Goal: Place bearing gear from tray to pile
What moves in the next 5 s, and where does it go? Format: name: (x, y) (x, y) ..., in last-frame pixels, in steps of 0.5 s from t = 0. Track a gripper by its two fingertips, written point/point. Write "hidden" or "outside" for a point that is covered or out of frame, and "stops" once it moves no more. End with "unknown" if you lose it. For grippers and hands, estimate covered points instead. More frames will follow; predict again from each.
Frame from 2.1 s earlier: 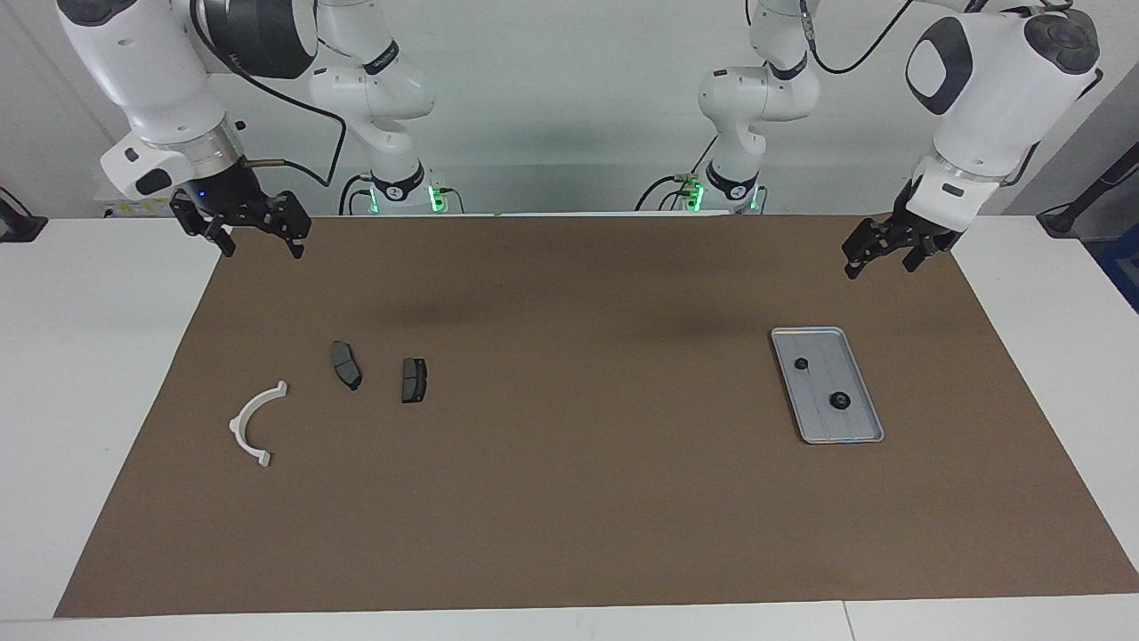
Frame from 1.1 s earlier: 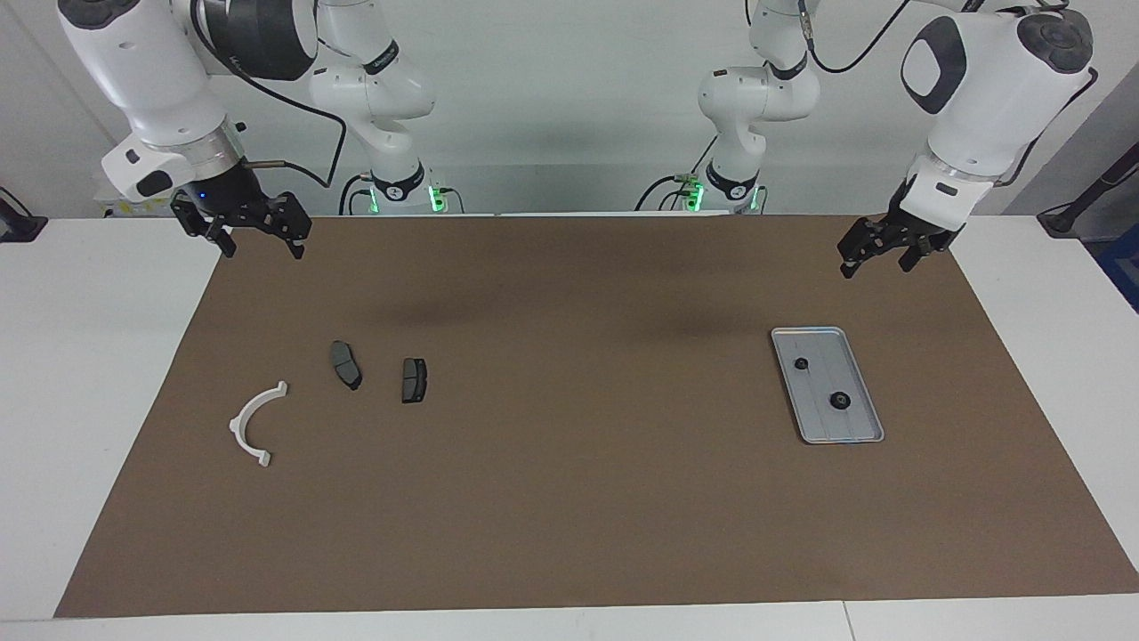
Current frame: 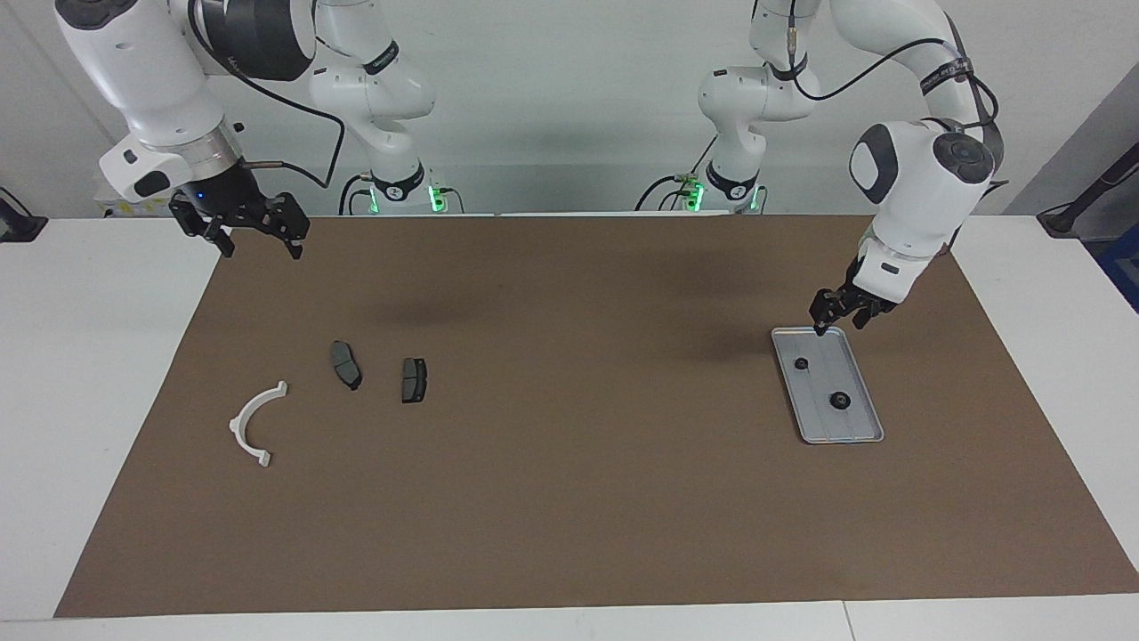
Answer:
small black bearing gear: (801, 363) (801, 363) (801, 363) (801, 363) (801, 363) (801, 363) (801, 363) (761, 362) (659, 369) (608, 379) (595, 386)
robot's left gripper: (821, 332)/(858, 326) (810, 364)/(833, 359) (800, 365)/(822, 361) (794, 366)/(816, 361) (793, 367)/(815, 361) (793, 368)/(813, 363) (798, 367)/(808, 365) (779, 368)/(789, 364) (658, 367)/(668, 361) (595, 391)/(604, 385) (594, 390)/(604, 384)

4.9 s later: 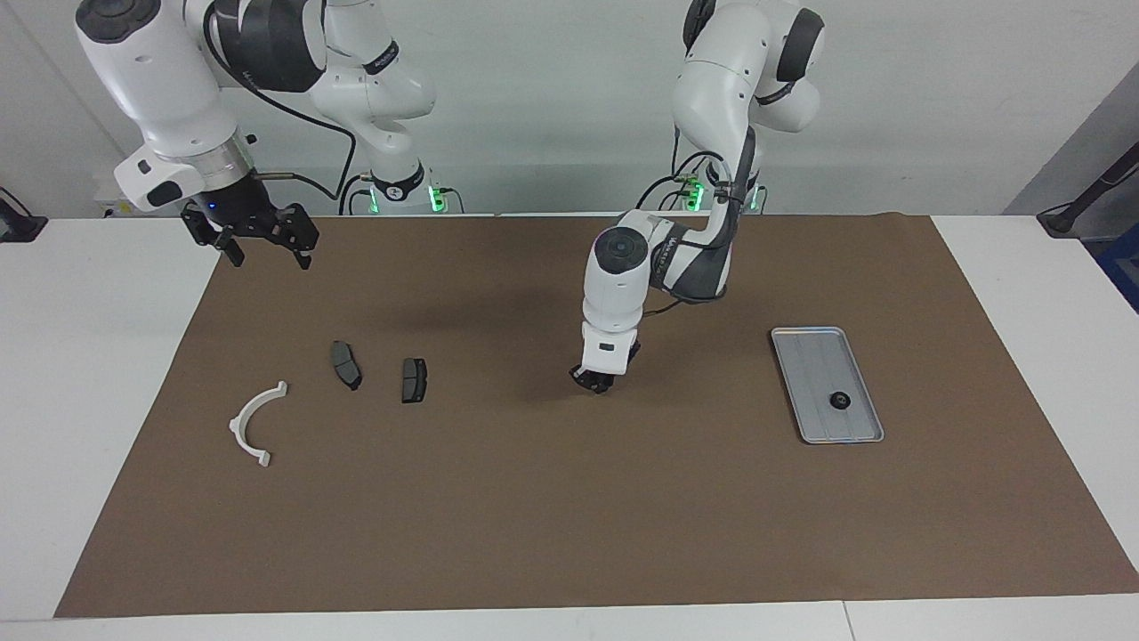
robot's left gripper: (596, 391)/(605, 385) (594, 390)/(604, 384) (589, 393)/(610, 380) (621, 397)/(658, 370) (717, 392)/(757, 371) (804, 394)/(847, 384) (842, 405)/(883, 398) (833, 408)/(870, 403) (827, 407)/(864, 401) (825, 406)/(858, 400) (833, 406)/(849, 403)
robot's right gripper: (242, 262)/(304, 265) (247, 264)/(308, 267) (250, 266)/(311, 268) (245, 266)/(305, 267) (292, 320)/(355, 318) (436, 349)/(494, 352) (547, 330)/(602, 331) (584, 357)/(634, 359) (581, 367)/(631, 369) (566, 371)/(614, 372) (571, 374)/(619, 373)

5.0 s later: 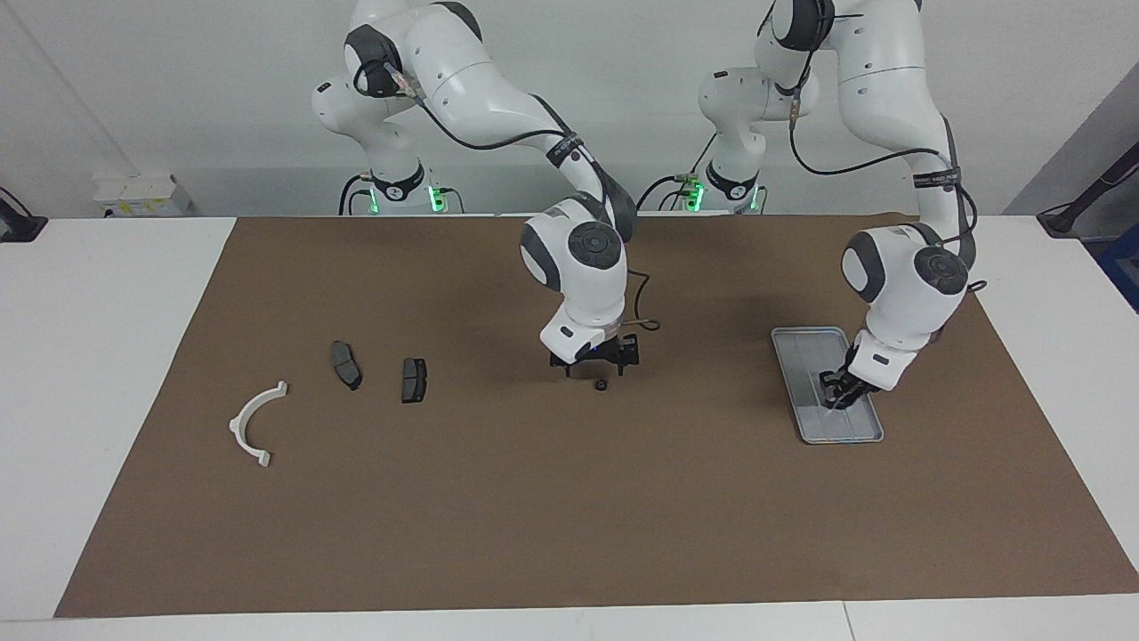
small black bearing gear: (602, 385) (602, 385) (602, 385) (602, 385) (602, 385) (602, 385) (599, 387) (553, 401) (419, 421) (312, 419) (314, 422)
larger black bearing gear: (836, 401) (836, 401) (836, 402) (836, 402) (836, 402) (836, 402) (837, 402) (832, 402) (775, 394) (635, 377) (586, 383)
robot's left gripper: (833, 406)/(849, 403) (833, 406)/(850, 403) (835, 408)/(851, 405) (834, 407)/(850, 404) (835, 407)/(851, 404) (835, 407)/(851, 404) (835, 408)/(851, 404) (835, 408)/(851, 404) (781, 406)/(796, 400) (616, 372)/(631, 364) (585, 394)/(600, 386)
robot's right gripper: (570, 374)/(618, 373) (574, 377)/(622, 376) (576, 382)/(624, 381) (582, 383)/(621, 382) (590, 384)/(618, 383) (591, 387)/(620, 386) (599, 387)/(612, 387) (564, 403)/(577, 403) (396, 425)/(412, 422) (301, 422)/(316, 418) (310, 426)/(323, 423)

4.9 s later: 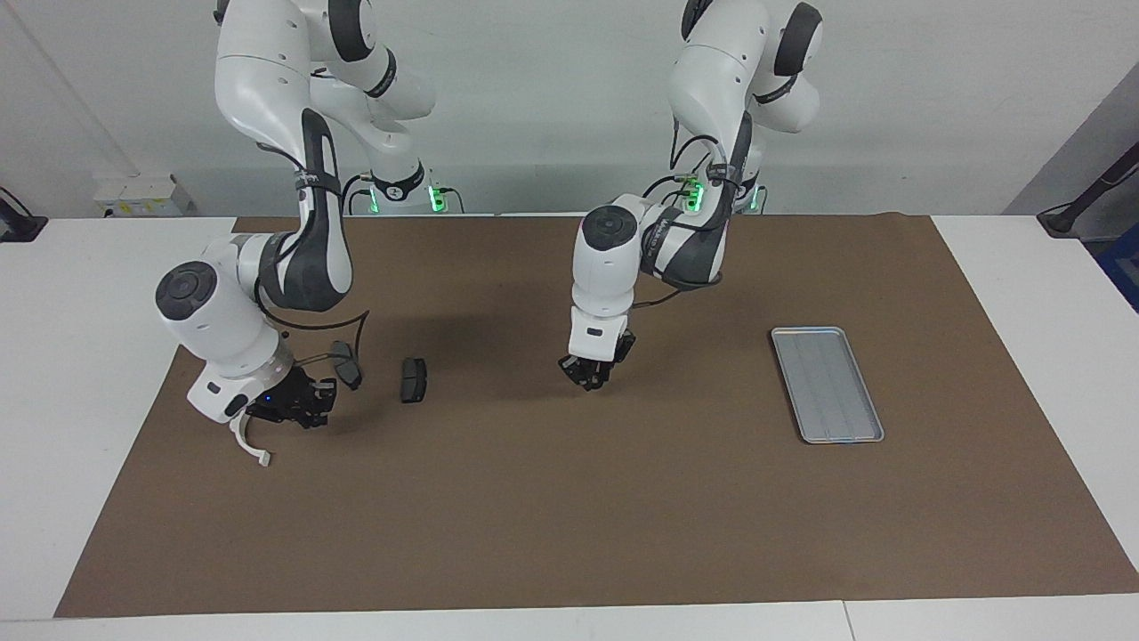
robot's left gripper: (586, 389)/(601, 381) (584, 400)/(599, 391) (588, 400)/(603, 391) (600, 406)/(637, 380) (727, 370)/(766, 340) (853, 315)/(896, 292) (872, 277)/(919, 258) (867, 270)/(917, 256) (866, 262)/(916, 248) (858, 261)/(907, 248) (855, 260)/(904, 249)
robot's right gripper: (309, 424)/(323, 421) (313, 427)/(327, 424) (309, 427)/(323, 424) (299, 428)/(329, 422) (277, 422)/(333, 409) (342, 402)/(403, 391) (462, 378)/(519, 374) (535, 404)/(585, 401) (574, 400)/(621, 396) (573, 407)/(618, 402) (576, 392)/(620, 387)

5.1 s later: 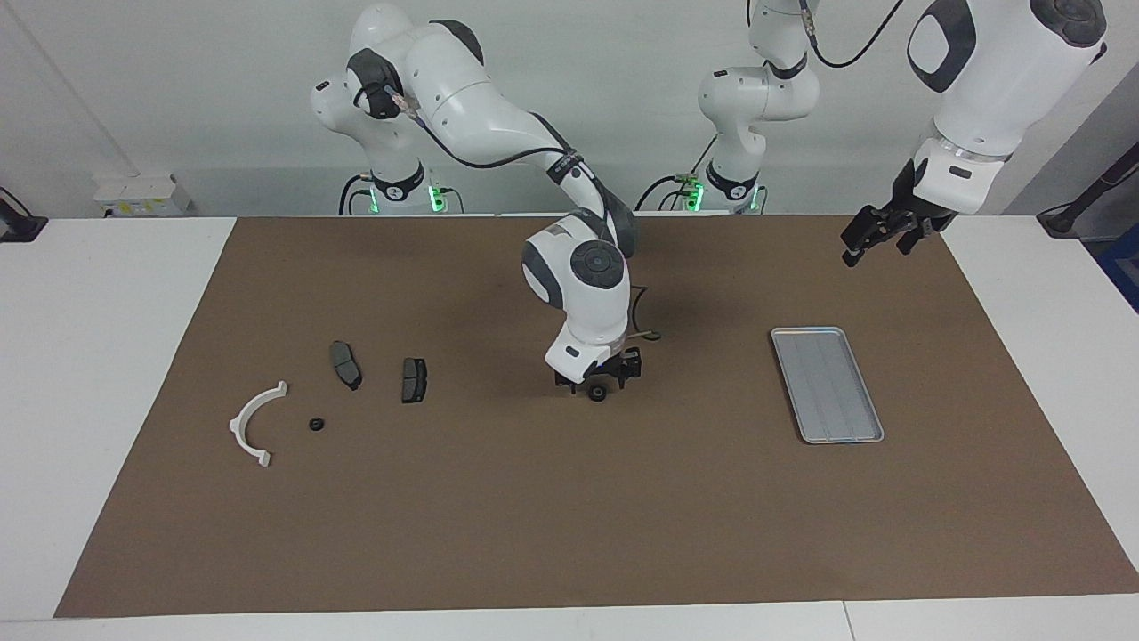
larger black bearing gear: (598, 392) (598, 392) (598, 392) (598, 392) (598, 392) (549, 414) (438, 434) (354, 432) (364, 426) (369, 418) (372, 418)
robot's right gripper: (575, 391)/(619, 386) (574, 393)/(618, 389) (578, 395)/(618, 391) (584, 396)/(614, 393) (590, 396)/(607, 394) (567, 410)/(585, 408) (423, 440)/(444, 436) (345, 435)/(365, 430) (358, 430)/(377, 425) (360, 423)/(383, 417) (329, 407)/(384, 395)

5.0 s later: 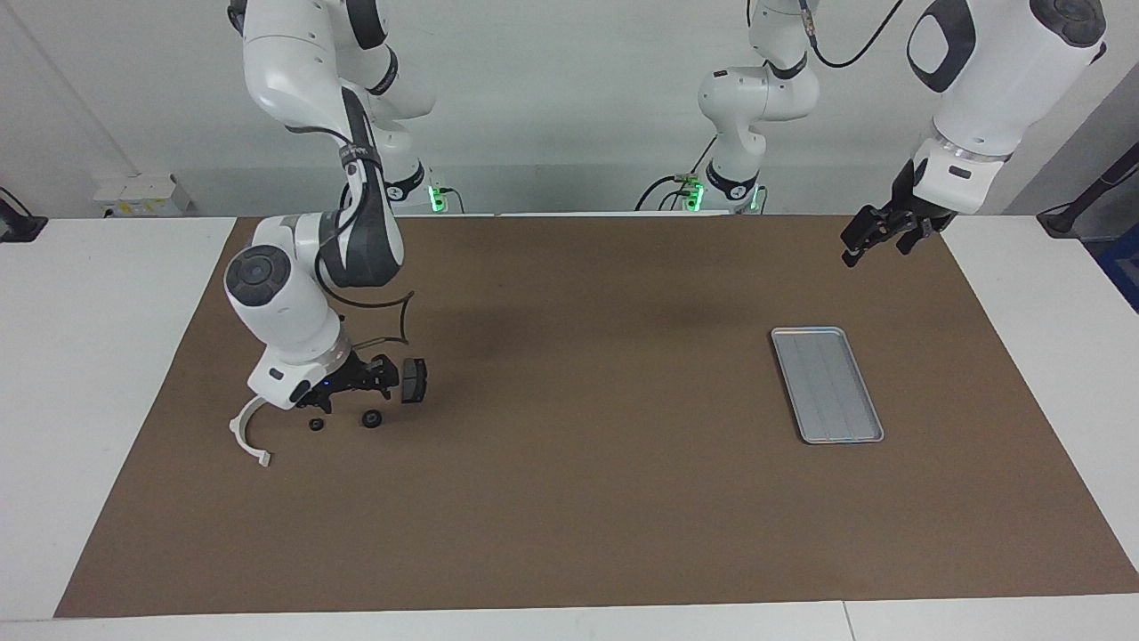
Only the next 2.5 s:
robot's right gripper: (331, 409)/(386, 396) (279, 330)/(343, 322) (250, 246)/(317, 242) (234, 251)/(298, 250) stops

